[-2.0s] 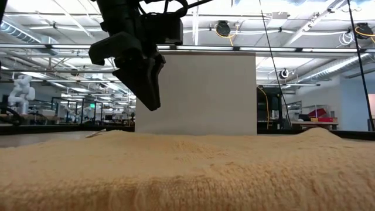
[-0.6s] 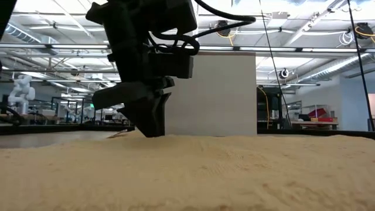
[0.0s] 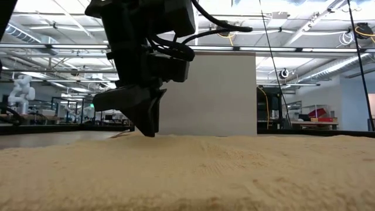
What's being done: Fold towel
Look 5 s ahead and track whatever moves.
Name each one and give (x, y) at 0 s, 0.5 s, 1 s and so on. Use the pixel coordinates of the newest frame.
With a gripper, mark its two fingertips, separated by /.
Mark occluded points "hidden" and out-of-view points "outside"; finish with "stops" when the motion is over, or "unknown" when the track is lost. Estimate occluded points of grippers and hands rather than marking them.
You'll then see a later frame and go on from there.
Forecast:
yellow knit towel: (223, 160) (223, 160) (223, 160) (223, 160) (225, 154) (228, 145) (229, 144) (217, 156) (213, 159) stops
robot's left gripper: (154, 131)/(150, 138) (194, 121)/(192, 126) (237, 124)/(238, 127) (252, 145)/(254, 149) (252, 145)/(253, 149) (250, 143)/(253, 147) (227, 109)/(228, 112) (187, 112)/(185, 115) (186, 112)/(183, 116) (240, 131)/(237, 137) (237, 154)/(234, 162)
robot's right gripper: outside outside outside outside (363, 21)/(363, 21) outside outside (313, 129)/(303, 125) outside/(301, 21) outside outside

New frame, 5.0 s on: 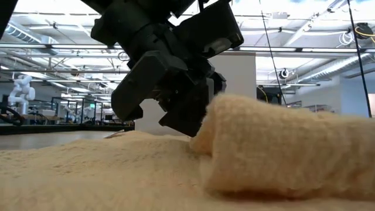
yellow knit towel: (211, 158) (208, 161) (208, 161) (208, 161) (208, 161) (205, 161) (209, 156) (224, 149) (239, 140) (251, 132) (259, 135)
robot's left gripper: (237, 154)/(234, 162) (215, 100)/(210, 104) (44, 91)/outside outside outside outside (41, 108)/(41, 109) outside outside outside outside
robot's right gripper: outside outside (285, 56)/(254, 57) (283, 85)/(261, 79) (273, 99)/(257, 92) (276, 133)/(265, 124) (274, 169)/(273, 168) (266, 186)/(266, 185) (258, 182)/(258, 182) (256, 169)/(255, 169) outside

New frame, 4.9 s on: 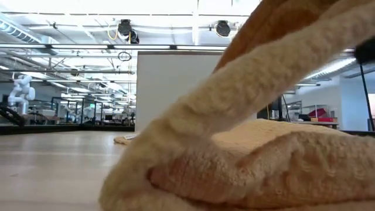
yellow knit towel: (258, 135) (266, 137) (274, 139) (279, 141) (282, 141) (285, 141) (287, 142) (287, 144) stops
robot's right gripper: (352, 58)/(352, 58) outside outside outside outside outside outside outside outside outside outside

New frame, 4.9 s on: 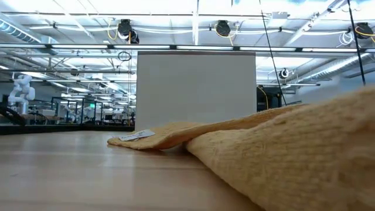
yellow knit towel: (287, 147) (287, 147) (287, 147) (287, 147) (287, 147) (289, 145) (290, 142) (290, 129) (290, 144) (288, 144) (296, 147)
robot's left gripper: outside (266, 4)/(257, 13) (164, 125)/(147, 144) (127, 134)/(108, 148) (148, 141)/(131, 154) (154, 169)/(148, 172) (175, 112)/(174, 112) (212, 73)/(212, 73) (246, 96)/(246, 97) (254, 84)/(256, 97) (249, 76)/(254, 91)
robot's right gripper: outside outside outside outside outside outside/(371, 62) outside outside outside outside outside

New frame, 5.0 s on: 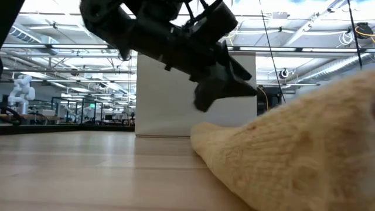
yellow knit towel: (296, 147) (293, 147) (293, 145) (294, 145) (292, 135) (273, 92) (264, 86) (261, 89) (248, 97) (239, 106) (236, 117)
robot's left gripper: (249, 76)/(254, 91) (227, 118)/(217, 144) (224, 123)/(213, 148) (226, 122)/(216, 146) (227, 123)/(217, 147) (228, 125)/(217, 149) (224, 123)/(200, 155) (206, 41)/(202, 63) (186, 19)/(186, 42) (179, 8)/(179, 32) (178, 6)/(177, 30)
robot's right gripper: outside outside outside outside outside outside outside outside (235, 47)/(236, 48) (223, 69)/(223, 69) (221, 88)/(221, 87)

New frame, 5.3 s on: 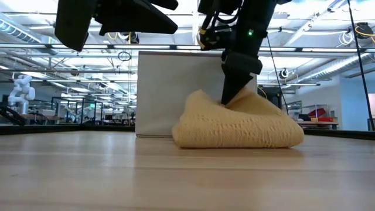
yellow knit towel: (237, 124) (240, 130) (240, 130) (240, 130) (238, 130) (234, 129) (225, 122) (213, 94) (206, 58) (209, 46) (209, 41)
robot's left gripper: (178, 7)/(177, 30) (189, 20)/(188, 40) (203, 51)/(201, 69) (213, 110)/(206, 125) (215, 131)/(211, 151) (213, 141)/(213, 144) (228, 108)/(228, 110) (215, 72)/(214, 73) outside outside (190, 12)/(189, 12)
robot's right gripper: (225, 103)/(225, 100) (230, 82)/(231, 78) (253, 80)/(250, 77) (284, 112)/(268, 105) (282, 137)/(262, 122) (267, 154)/(257, 138) (261, 150)/(255, 142) (247, 121)/(247, 120) (238, 3)/(237, 3) outside (227, 14)/(227, 14)

